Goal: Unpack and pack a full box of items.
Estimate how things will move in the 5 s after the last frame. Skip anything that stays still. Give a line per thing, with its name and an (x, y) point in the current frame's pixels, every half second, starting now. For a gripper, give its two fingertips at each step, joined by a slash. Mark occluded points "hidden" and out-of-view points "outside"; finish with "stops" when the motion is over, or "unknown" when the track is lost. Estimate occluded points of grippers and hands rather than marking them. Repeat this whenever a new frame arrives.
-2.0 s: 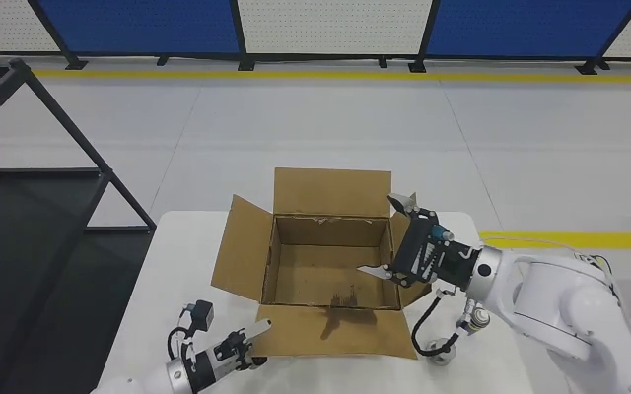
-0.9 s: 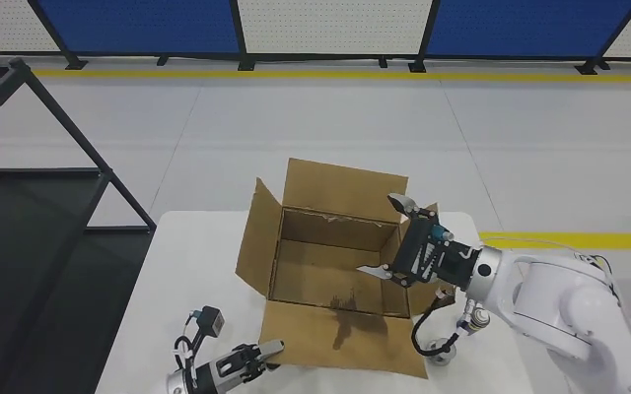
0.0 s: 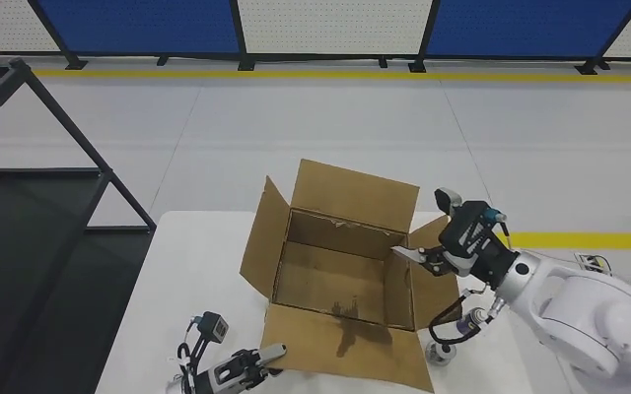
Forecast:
robot's left gripper: (286, 346)/(286, 346) (281, 367)/(274, 352) (271, 382)/(257, 363) (259, 364)/(258, 347) (248, 370)/(250, 355) (266, 392)/(266, 376) (289, 376)/(279, 369) (302, 380)/(294, 375) (278, 387)/(263, 385) (242, 377)/(216, 378) (232, 367)/(205, 366)
robot's right gripper: (390, 253)/(438, 190) (400, 240)/(451, 189) (407, 244)/(456, 203) (415, 254)/(461, 221) (416, 256)/(459, 223) (412, 254)/(454, 220) (407, 248)/(447, 212) (405, 247)/(445, 209) (413, 315)/(438, 234) (418, 340)/(436, 252) (405, 387)/(409, 298)

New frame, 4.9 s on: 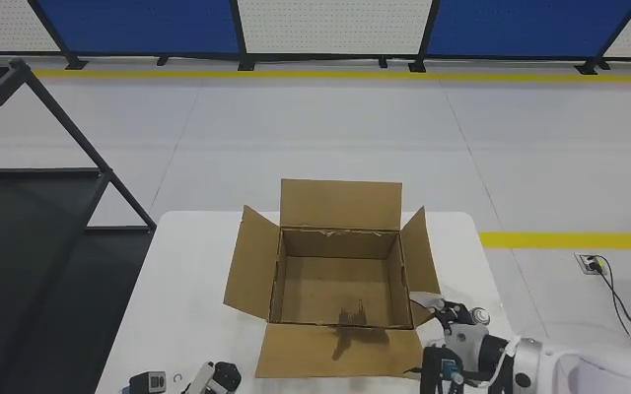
open cardboard box: (338, 281) (338, 281) (338, 281) (336, 279) (335, 277) (334, 283) (333, 291) stops
robot's left gripper: (232, 368)/(207, 366) (225, 364)/(196, 362) (222, 361)/(193, 356) (221, 360)/(191, 355) (221, 362)/(189, 358) (217, 364)/(184, 361) (217, 363)/(184, 358) (226, 357)/(202, 357) (218, 345)/(209, 340) (214, 337)/(210, 331) (214, 318)/(224, 311)
robot's right gripper: (407, 378)/(414, 288) outside/(391, 320) (376, 358)/(376, 353) (377, 341)/(377, 341) (380, 335)/(380, 335) (382, 340)/(382, 339) (378, 367)/(378, 367) (371, 372)/(371, 371) (383, 388)/(378, 336) outside/(389, 315) outside/(398, 317)

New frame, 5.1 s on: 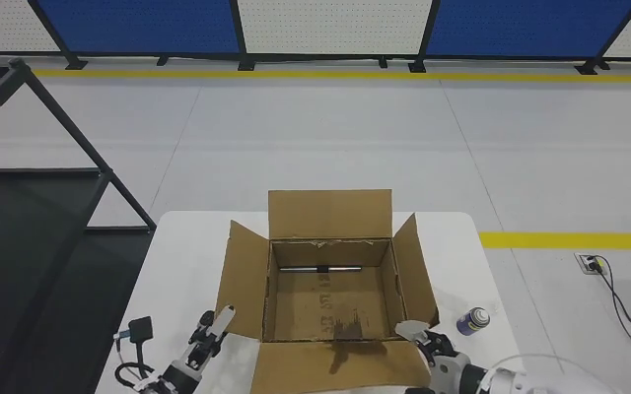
robot's left gripper: (218, 316)/(230, 309) (232, 304)/(234, 304) (237, 309)/(237, 309) (234, 314)/(235, 314) stops
robot's right gripper: outside/(400, 320) outside/(402, 320) outside/(405, 316) (428, 390)/(441, 299) (434, 373)/(455, 285) (443, 329)/(471, 262) (424, 296)/(458, 256) (416, 261)/(442, 246) (428, 251)/(429, 250) (432, 254)/(433, 253) (434, 254)/(434, 254)

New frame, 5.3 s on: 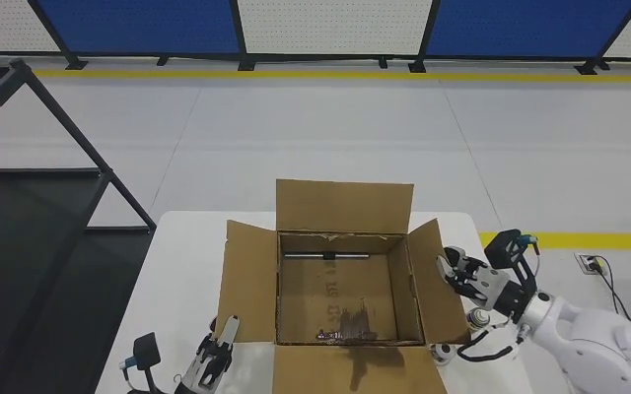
open cardboard box: (343, 290) (343, 288) (342, 288) (344, 289) (350, 296) (350, 305) (352, 308) (350, 309) (348, 310) (347, 310) (344, 306)
long metal rod with black collar: (326, 256) (327, 280) (328, 327) (332, 336) (341, 348) hidden hidden hidden hidden hidden (323, 288)
short dark metal shaft: (347, 336) (346, 328) (348, 334) (352, 334) (362, 347) hidden hidden hidden hidden hidden hidden
robot's left gripper: (234, 315)/(235, 315) (234, 315)/(235, 315) (234, 315)/(235, 315) (240, 318)/(240, 318) (242, 319)/(243, 319) (237, 328)/(237, 328) (238, 325)/(238, 325) (230, 324)/(230, 324) (230, 325)/(230, 325) (229, 325)/(229, 325) (225, 320)/(225, 320)
robot's right gripper: (432, 258)/(433, 257) (431, 262)/(432, 261) (426, 263)/(426, 262) (423, 260)/(424, 259) (426, 259)/(426, 259) (424, 257)/(425, 257) (425, 256)/(426, 256) (423, 255)/(424, 255) (423, 253)/(424, 253) (422, 257)/(423, 257) (418, 252)/(419, 252)

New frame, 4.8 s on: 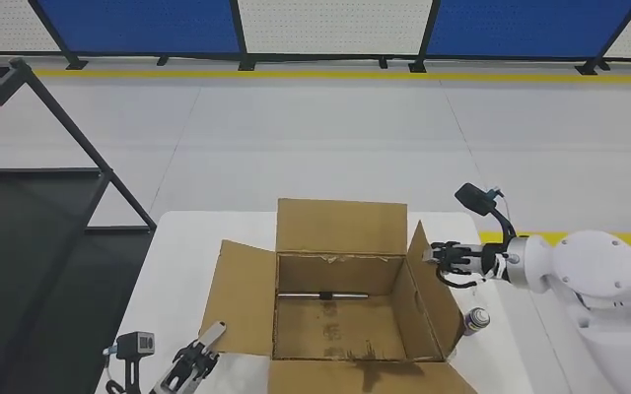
open cardboard box: (345, 310) (341, 299) (340, 302) (337, 305) (331, 302) stops
long metal rod with black collar: (323, 295) (323, 276) (322, 279) (321, 279) (318, 276) (315, 276) (313, 275) (316, 275) stops
robot's left gripper: (224, 321)/(223, 321) (227, 319)/(227, 319) (228, 318)/(228, 318) (228, 321)/(228, 321) (221, 312)/(221, 312) (223, 314)/(223, 314) (222, 313)/(222, 313) (218, 312)/(219, 311) (182, 316)/(155, 320) (149, 326)/(93, 337) (139, 316)/(79, 326)
robot's right gripper: (421, 255)/(422, 255) (416, 250)/(417, 250) (414, 257)/(414, 257) (410, 265)/(410, 265) (402, 265)/(403, 265) (394, 256)/(395, 256) (394, 257)/(395, 257) (389, 261)/(409, 258) (396, 278)/(427, 254) (361, 276)/(409, 257) (336, 301)/(379, 272)

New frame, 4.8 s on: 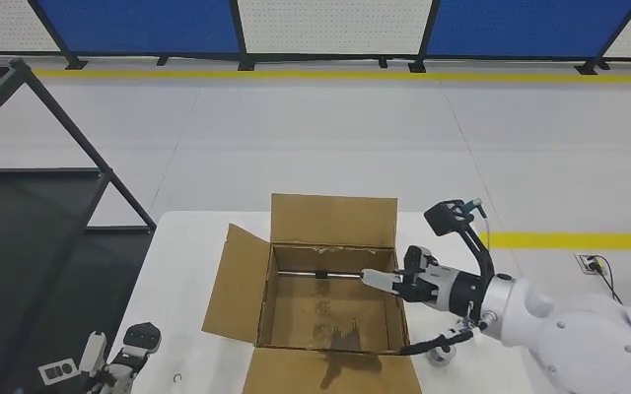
robot's left gripper: (149, 325)/(93, 336) (131, 316)/(67, 327) stops
robot's right gripper: (360, 277)/(407, 258) (319, 307)/(366, 281) (350, 287)/(401, 281) (376, 293)/(424, 294) (357, 316)/(407, 278) (305, 310)/(360, 269) (288, 282)/(347, 276) (299, 277)/(348, 310) (297, 277)/(343, 311) (298, 296)/(352, 289) (304, 299)/(355, 286)

